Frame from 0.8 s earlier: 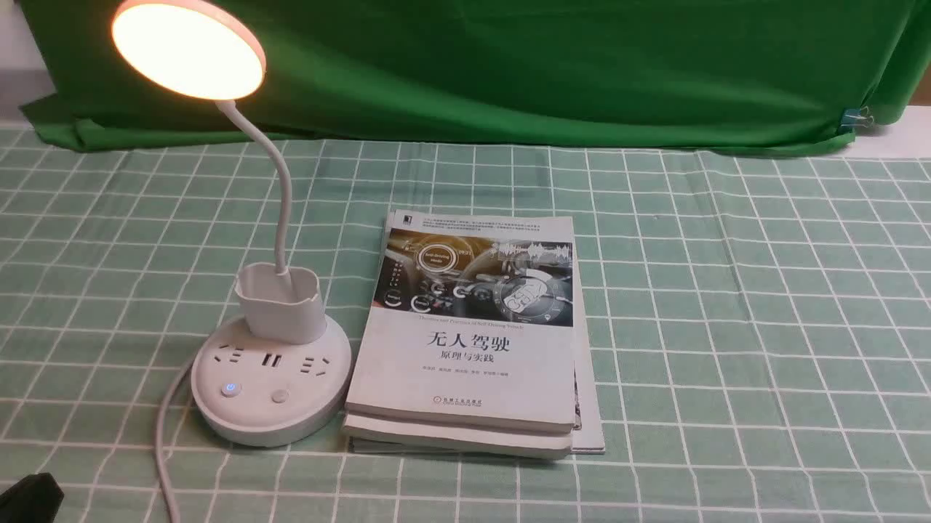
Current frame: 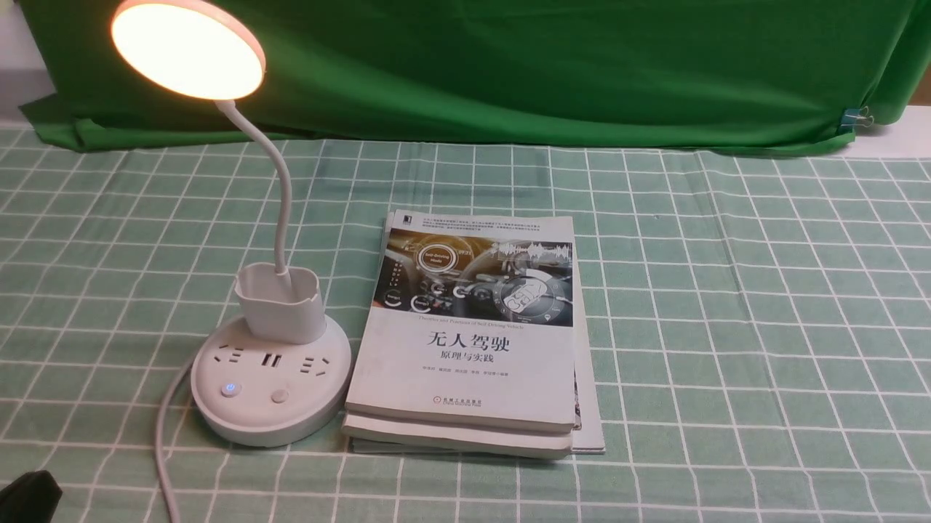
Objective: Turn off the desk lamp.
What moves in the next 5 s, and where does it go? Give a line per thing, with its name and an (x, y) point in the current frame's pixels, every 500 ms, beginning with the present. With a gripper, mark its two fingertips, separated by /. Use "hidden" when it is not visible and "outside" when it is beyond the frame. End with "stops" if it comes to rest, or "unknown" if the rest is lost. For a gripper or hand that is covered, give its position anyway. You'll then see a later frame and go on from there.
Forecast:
robot's left gripper: (52, 474)/(52, 474) outside (94, 397)/(94, 397) (262, 408)/(262, 408) (308, 364)/(308, 364) (289, 369)/(290, 369) (297, 381)/(297, 381) (292, 367)/(292, 367) (294, 383)/(294, 383) (288, 353)/(288, 353) (292, 386)/(293, 386)

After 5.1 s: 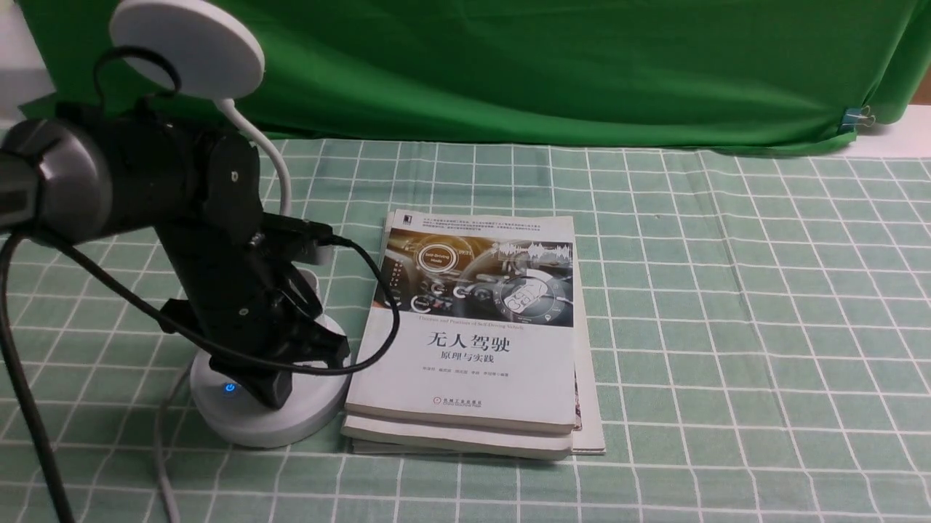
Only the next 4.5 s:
robot's left gripper: (291, 384)/(291, 384) (254, 312)/(254, 312) (142, 376)/(142, 376) (141, 454)/(142, 454) (138, 449)/(138, 449) (40, 441)/(40, 441) (61, 478)/(61, 478) stops

